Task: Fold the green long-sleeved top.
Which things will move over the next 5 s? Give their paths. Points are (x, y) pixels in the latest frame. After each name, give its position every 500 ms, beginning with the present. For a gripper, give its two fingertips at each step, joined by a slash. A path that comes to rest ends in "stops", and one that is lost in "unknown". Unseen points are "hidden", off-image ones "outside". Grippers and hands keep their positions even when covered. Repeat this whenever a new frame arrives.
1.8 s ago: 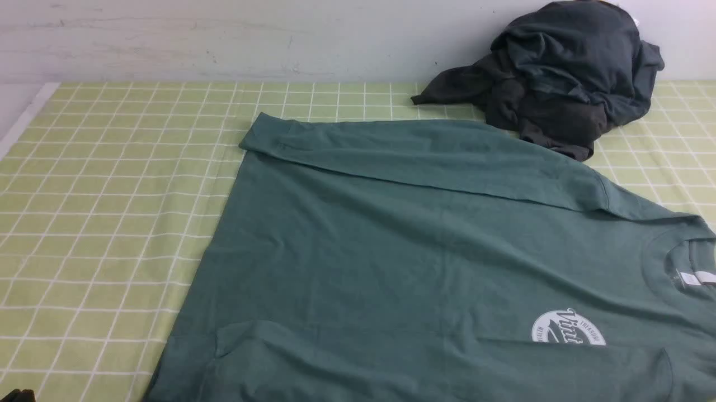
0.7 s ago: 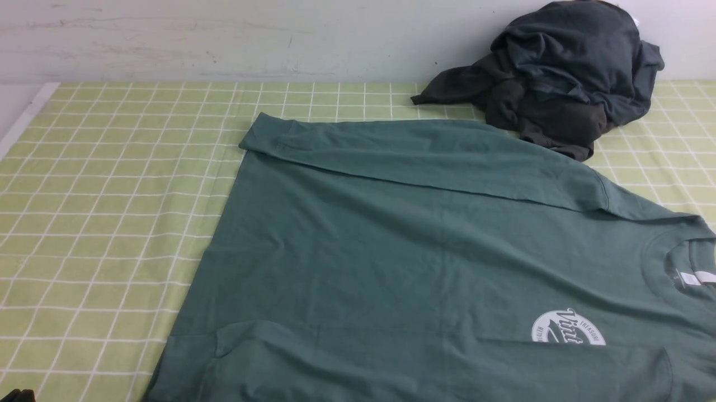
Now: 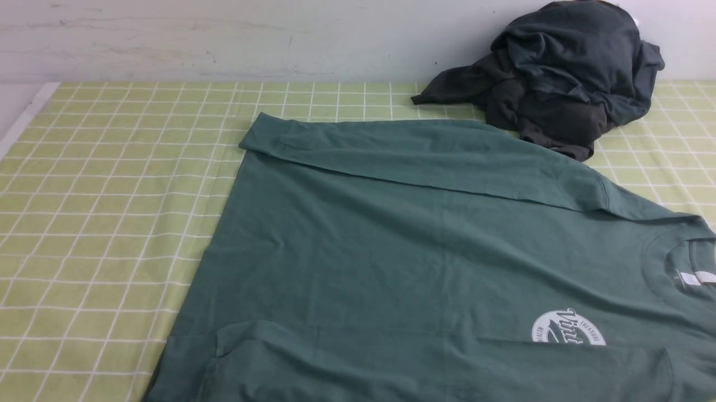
robot's left gripper: outside outside outside (171, 345)/(177, 345) (163, 350)/(195, 354) (190, 336)/(191, 336) (232, 128)/(234, 128) (231, 145)/(243, 147) (234, 133)/(257, 134) (251, 140)/(251, 140) (234, 108)/(234, 108)
robot's right gripper: outside outside outside (593, 356)/(594, 356) (586, 358)/(586, 358) (585, 357)/(585, 357) (585, 356)/(585, 356) (584, 354)/(584, 354) (579, 349)/(579, 349) (573, 360)/(573, 359) (572, 359)/(573, 358)

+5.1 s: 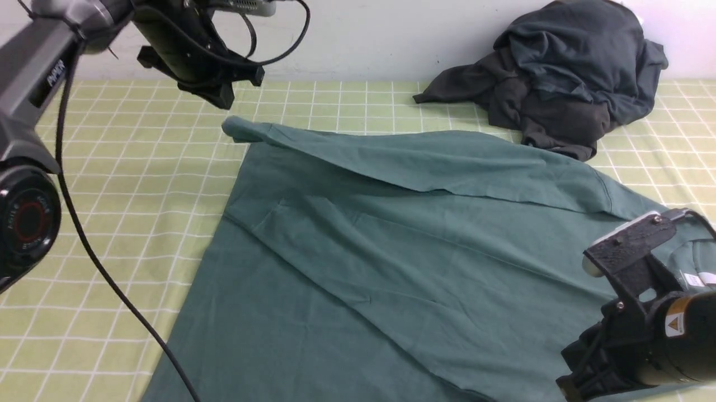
robot's left gripper: (228, 102)/(228, 102) (214, 177)/(215, 177) (233, 187)/(256, 191) (239, 155)/(241, 156) (202, 193)/(204, 194) (175, 268)/(209, 283) (169, 391)/outside (182, 382)/(182, 384) (180, 339)/(180, 340) (182, 355)/(182, 356) (183, 356)/(184, 357)
robot's right gripper: (572, 358)/(572, 358) (578, 363)/(578, 363) (570, 364)/(570, 364) (570, 364)/(570, 364) (570, 365)/(571, 365) (572, 371)/(572, 371) (562, 388)/(562, 388) (556, 394)/(556, 394) (580, 358)/(582, 351) outside/(622, 381) (624, 388)/(624, 386)

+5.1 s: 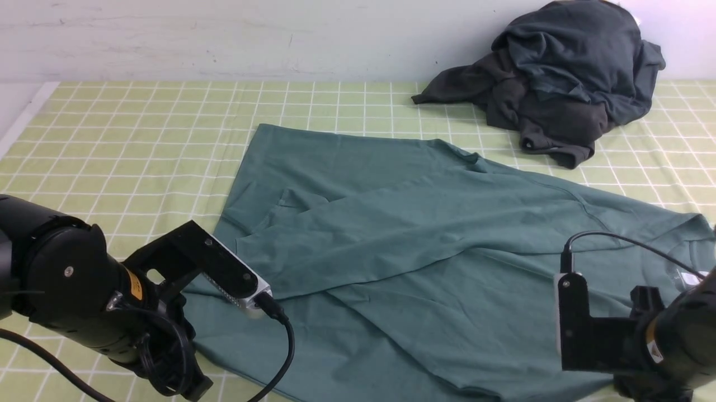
green long-sleeved top: (434, 277) (434, 277) (434, 277) (434, 277) (438, 263) (440, 242) (437, 201) stops
robot's left gripper: (184, 356)/(184, 356) (186, 352)/(186, 352) (182, 351)/(182, 352) (182, 351)/(183, 352) (183, 350)/(184, 351) (189, 251)/(190, 251) (253, 95)/(253, 96) (265, 110)/(281, 111) (195, 70)/(217, 75) (211, 51)/(211, 51) (91, 147)/(91, 147)
robot's right gripper: (623, 386)/(623, 385) outside/(630, 376) outside/(635, 375) (636, 401)/(634, 375) (619, 395)/(619, 378) (644, 319)/(644, 318) (610, 154)/(611, 153) (582, 161)/(592, 150) (523, 180)/(524, 179) (519, 125)/(526, 124) (684, 174)/outside

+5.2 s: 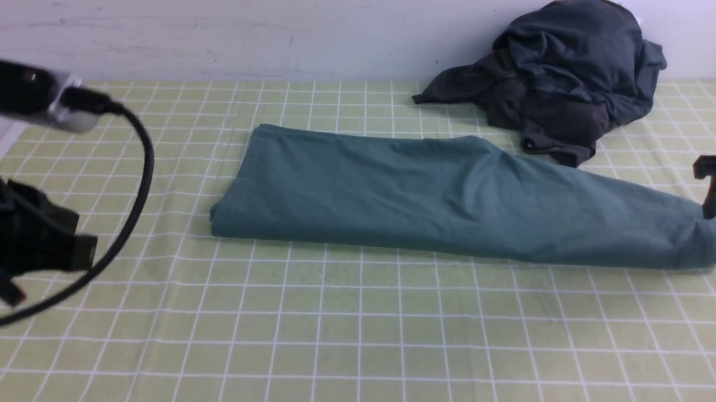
green long-sleeved top: (442, 201) (443, 201) (491, 188) (493, 190) (453, 205) stops
robot's left gripper: (64, 220)/(64, 220) (52, 288)/(52, 288) (51, 273)/(51, 273) (81, 284)/(81, 284) (79, 290)/(79, 290) (10, 218)/(10, 218) outside outside outside stops
robot's right gripper: (708, 220)/outside (682, 261)/(711, 268) outside (478, 59)/(481, 59) (349, 148)/(371, 142) (360, 187)/(365, 186) (365, 126)/(365, 126) (605, 88)/(605, 88) (692, 227)/(692, 227) outside outside

